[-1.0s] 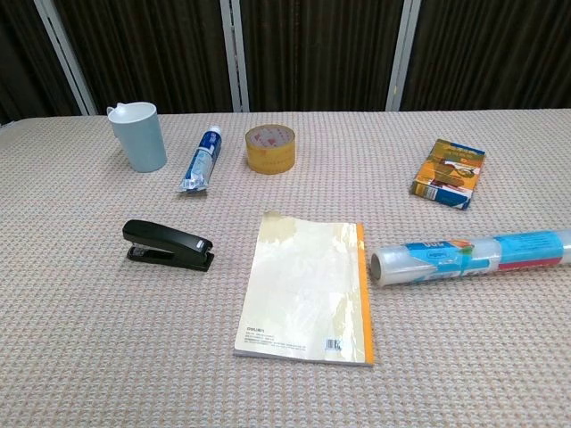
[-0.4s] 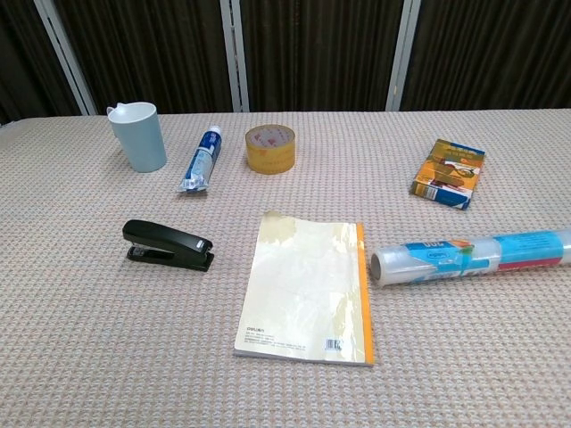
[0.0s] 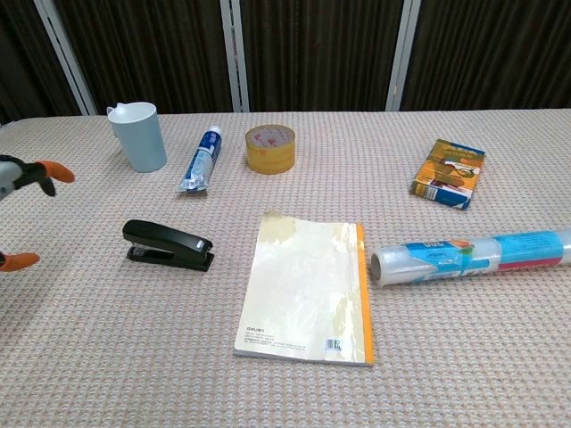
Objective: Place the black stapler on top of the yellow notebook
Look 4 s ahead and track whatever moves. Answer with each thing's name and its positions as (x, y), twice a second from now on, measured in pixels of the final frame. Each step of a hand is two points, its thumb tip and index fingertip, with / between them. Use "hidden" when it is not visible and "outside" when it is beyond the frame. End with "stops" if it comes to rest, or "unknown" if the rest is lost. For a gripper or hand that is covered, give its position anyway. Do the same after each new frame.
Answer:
black stapler: (168, 245) (168, 245) (168, 245) (172, 244) (207, 223) (278, 237) (313, 251) (318, 251) (319, 251)
robot hand with orange fingertips: (38, 258)/(73, 178) (126, 259)/(156, 192) (161, 258)/(180, 218) (175, 253)/(179, 224) (211, 232)/(211, 200) (285, 245)/(285, 217) (317, 259)/(319, 233) (319, 266)/(341, 209) (191, 229)/(231, 136)

